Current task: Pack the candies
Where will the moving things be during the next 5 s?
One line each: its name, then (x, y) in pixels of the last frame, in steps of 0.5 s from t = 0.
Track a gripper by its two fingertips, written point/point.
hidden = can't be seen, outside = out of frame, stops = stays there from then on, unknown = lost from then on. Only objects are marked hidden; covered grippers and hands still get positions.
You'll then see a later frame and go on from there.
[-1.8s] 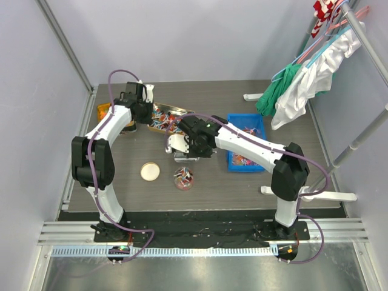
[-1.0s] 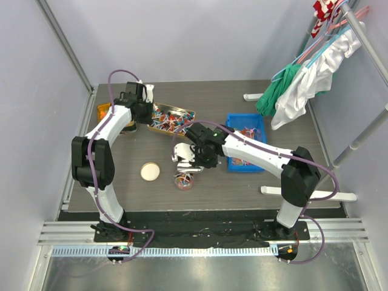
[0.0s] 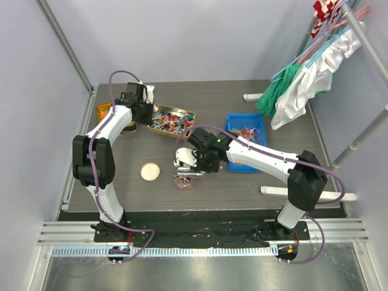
gold tin of lollipops: (172, 121) (172, 121) (170, 116) (168, 111) (166, 107) stops
metal scoop: (195, 172) (193, 155) hidden hidden hidden (206, 121) stops
robot's left gripper: (151, 123)/(151, 123) (151, 123)/(151, 123) (150, 125)/(150, 125) (154, 118)/(154, 118) (145, 112)/(149, 111) (146, 114)/(159, 111) (140, 107)/(157, 106) (131, 141)/(148, 149) (141, 162)/(152, 177) (146, 161)/(151, 167) (154, 171)/(157, 179)
robot's right gripper: (208, 171)/(208, 170) (207, 154)/(207, 153) (210, 137)/(211, 136) (213, 136)/(213, 135) (211, 133)/(212, 132) (211, 129)/(212, 129) (205, 133)/(213, 126) (205, 130)/(213, 118) (220, 163)/(225, 149) (224, 168)/(229, 155) (224, 170)/(229, 157)

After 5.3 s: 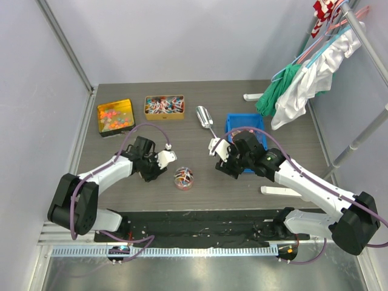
round gold lid: (150, 172) hidden (159, 150) (167, 149) (176, 152) (180, 155) hidden (181, 161) hidden (180, 178) (180, 179)
robot's left gripper: (153, 172)/(156, 178) (155, 172)/(157, 176) (157, 172)/(158, 172) (164, 159)/(164, 159) (175, 157)/(175, 158) (177, 163)/(177, 163) (175, 167)/(175, 167) (176, 163)/(175, 171) (164, 155)/(166, 175) (165, 157)/(168, 178) (170, 159)/(172, 177)
robot's right gripper: (224, 171)/(229, 157) (224, 171)/(229, 158) (224, 171)/(229, 157) (211, 167)/(211, 149) (195, 175)/(189, 158) (187, 164)/(182, 150) (181, 162)/(177, 153) (181, 165)/(180, 163) (190, 170)/(190, 167) (189, 180)/(189, 177) (185, 180)/(184, 178)

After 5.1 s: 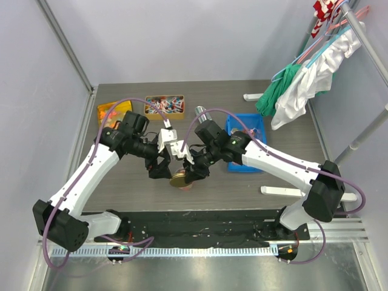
round gold lid: (179, 179) (184, 159) (184, 157) (184, 155) (184, 150) (178, 134) (178, 133) (177, 133) hidden hidden hidden
robot's left gripper: (170, 158)/(173, 177) (171, 145)/(176, 167) (179, 148)/(181, 161) (180, 156)/(180, 159) (180, 153)/(180, 155) (176, 137)/(177, 138) (176, 137)/(178, 137) (176, 136)/(177, 137) (176, 138)/(177, 138) (155, 122)/(164, 125) (129, 129)/(142, 129)
robot's right gripper: (186, 180)/(185, 177) (190, 159)/(190, 156) (188, 158)/(188, 156) (188, 156)/(188, 153) (190, 155)/(191, 141) (191, 152)/(198, 129) (184, 150)/(193, 128) (177, 145)/(187, 123) (176, 146)/(184, 127) (179, 152)/(186, 132) (184, 171)/(183, 152)

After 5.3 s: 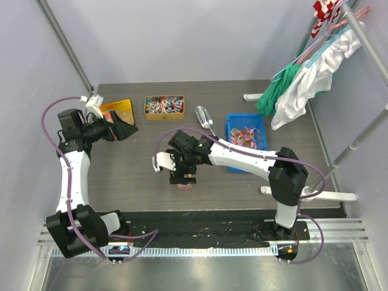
round gold lid: (184, 173) (184, 175) (184, 174) (184, 173) (184, 173) (184, 173) (184, 166) (187, 159) (191, 152) stops
clear jar of candies: (184, 178) (184, 178) (184, 178) (184, 178) (184, 178) (184, 177) (183, 171) (186, 165) (191, 158) stops
robot's left gripper: (125, 128)/(137, 128) (126, 128)/(138, 128) (126, 129)/(138, 128) (127, 128)/(138, 128) (127, 128)/(139, 128) (128, 129)/(139, 129) (134, 129)/(147, 134) (146, 138)/(159, 152) (166, 149)/(174, 167) (179, 150)/(187, 169) (183, 156)/(193, 173)
robot's right gripper: (185, 182)/(182, 163) (187, 185)/(183, 167) (186, 185)/(182, 167) (187, 184)/(182, 166) (187, 183)/(182, 166) (187, 184)/(182, 166) (186, 179)/(184, 162) (186, 169)/(190, 153) (190, 164)/(195, 148) stops

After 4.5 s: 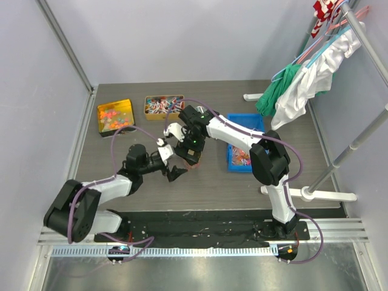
round gold lid: (192, 152) (192, 152) (199, 152) (198, 155) (198, 156) (199, 157) stops
clear jar of candies: (192, 158) (192, 158) (198, 158) (198, 160) (198, 161) stops
robot's left gripper: (179, 150)/(187, 169) (183, 156)/(193, 173) (186, 156)/(197, 171) (190, 156)/(201, 172) (192, 156)/(201, 171) (194, 158)/(201, 171) stops
robot's right gripper: (191, 164)/(196, 148) (192, 164)/(197, 147) (200, 166)/(204, 150) (199, 167)/(203, 152) (198, 170)/(202, 156) (199, 170)/(203, 157) (200, 172)/(205, 158) (203, 170)/(207, 155) (204, 170)/(209, 155) (208, 172)/(212, 156) (215, 167)/(217, 152)

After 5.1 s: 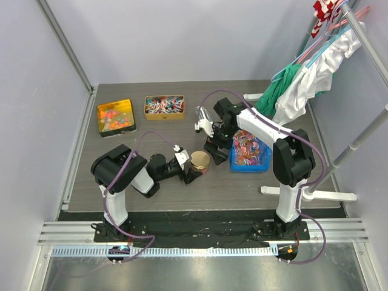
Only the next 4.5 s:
round gold lid: (200, 159) (200, 159) (200, 160) (200, 161) (201, 161) (202, 161) (203, 162) (204, 163) stops
blue bin of candies: (250, 142) (260, 142) stops
robot's left gripper: (195, 158)/(202, 172) (195, 158)/(202, 172) (195, 158)/(202, 172) (195, 159)/(202, 173) (196, 159)/(202, 174) (197, 158)/(204, 172) (200, 159)/(205, 174) (201, 160)/(206, 175) stops
robot's right gripper: (217, 164)/(220, 149) (222, 161)/(228, 148) (202, 155)/(207, 145) (198, 161)/(202, 151) (199, 162)/(202, 154) (200, 161)/(203, 153) (202, 161)/(205, 154) (201, 159)/(203, 154) (204, 158)/(206, 155) (212, 161)/(213, 159)

